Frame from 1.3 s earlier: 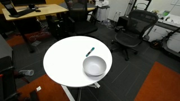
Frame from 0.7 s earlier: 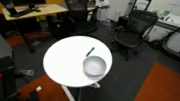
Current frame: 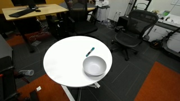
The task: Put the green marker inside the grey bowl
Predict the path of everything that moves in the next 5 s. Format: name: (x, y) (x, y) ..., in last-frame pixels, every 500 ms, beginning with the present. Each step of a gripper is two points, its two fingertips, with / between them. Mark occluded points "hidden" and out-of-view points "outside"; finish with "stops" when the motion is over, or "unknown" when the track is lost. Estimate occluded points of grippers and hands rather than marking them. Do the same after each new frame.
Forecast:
gripper: (34, 6)/(25, 5) (60, 11)/(48, 10) (77, 26)/(66, 24) (89, 36)/(78, 34) (93, 40)/(83, 38) (93, 45)/(84, 43) (93, 48)/(84, 46) (93, 50)/(85, 47) (93, 51)/(85, 48) stops

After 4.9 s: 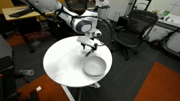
green marker: (90, 52) (90, 52) (90, 52) (92, 46) (94, 40) (95, 44) (95, 52) (95, 59) (93, 67) stops
gripper: (93, 52)/(85, 49) (92, 53)/(86, 50) (90, 53)/(88, 52) (92, 49)/(90, 48) (94, 41)/(92, 40) (96, 45)/(94, 44) (96, 54)/(95, 52) (95, 60)/(93, 59) (94, 64)/(91, 61) (96, 66)/(89, 58) (96, 66)/(89, 58)

